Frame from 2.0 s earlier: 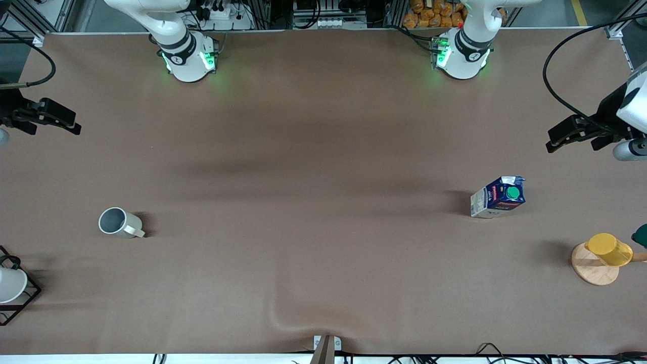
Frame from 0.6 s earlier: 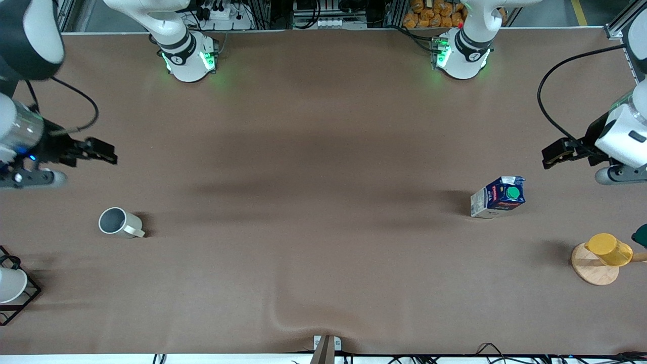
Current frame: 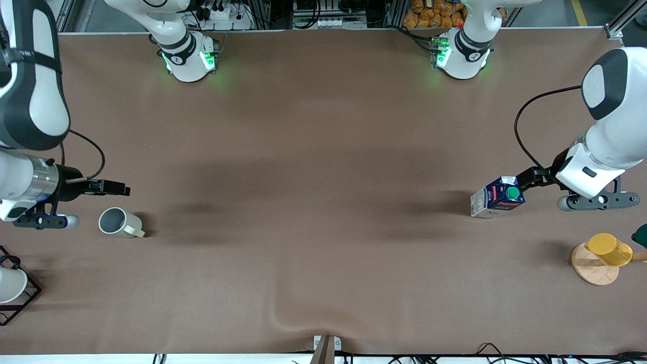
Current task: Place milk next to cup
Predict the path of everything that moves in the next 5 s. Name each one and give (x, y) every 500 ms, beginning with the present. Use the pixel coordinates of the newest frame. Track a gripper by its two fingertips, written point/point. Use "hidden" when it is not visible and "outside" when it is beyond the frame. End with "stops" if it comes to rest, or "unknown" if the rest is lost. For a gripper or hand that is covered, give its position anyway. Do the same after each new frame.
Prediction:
grey cup: (120, 222) (120, 222) (120, 222) (121, 223) (121, 223) (133, 225) (179, 230) (231, 220) (283, 211) (314, 205) (317, 205)
robot's left gripper: (522, 189)/(559, 187) (523, 190)/(561, 187) (520, 191)/(557, 189) (504, 193)/(541, 191) (501, 192)/(539, 191) (500, 193)/(537, 192) (501, 195)/(537, 193) (505, 197)/(539, 197) (500, 198)/(533, 198) (496, 194)/(529, 196) (498, 193)/(525, 196)
robot's right gripper: (97, 191)/(127, 192) (91, 215)/(122, 209) (103, 226)/(132, 216) (112, 226)/(139, 215) (120, 222)/(135, 216) (132, 224)/(134, 223) (192, 226)/(193, 226) (252, 210)/(253, 210) (299, 199)/(301, 200) (322, 201)/(324, 201) (318, 202)/(327, 202)

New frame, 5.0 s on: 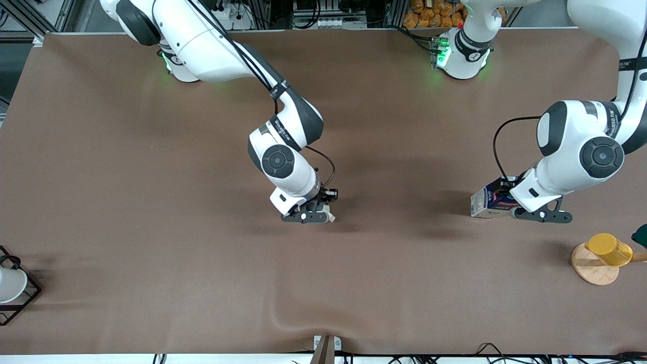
blue and white milk carton: (498, 197) (499, 197) (496, 199) (455, 194) (399, 180) (353, 164) (333, 161) (326, 165) (322, 166) stops
robot's left gripper: (498, 193)/(525, 196) (503, 193)/(521, 195) (502, 194)/(517, 195) (461, 185)/(476, 186) (396, 167)/(411, 166) (346, 150)/(360, 148) (323, 148)/(337, 146) (320, 156)/(333, 154) (317, 158)/(330, 156) (317, 161)/(330, 160) (315, 163)/(331, 161)
robot's right gripper: (319, 202)/(327, 202) (311, 201)/(337, 201) (271, 200)/(301, 201) (198, 203)/(228, 201) (118, 179)/(152, 174) (63, 164)/(102, 156) (34, 146)/(74, 139) (39, 134)/(77, 133) (37, 139)/(75, 138) stops

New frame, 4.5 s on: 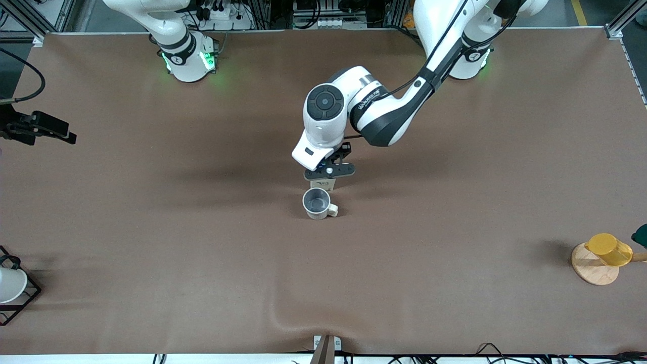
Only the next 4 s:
robot's left gripper: (317, 162)/(330, 160) (315, 163)/(332, 161) (304, 163)/(335, 160) (386, 171)/(422, 160) (512, 175)/(552, 164) (546, 161)/(589, 150) (570, 145)/(615, 139) (568, 142)/(613, 136) (556, 135)/(600, 130)

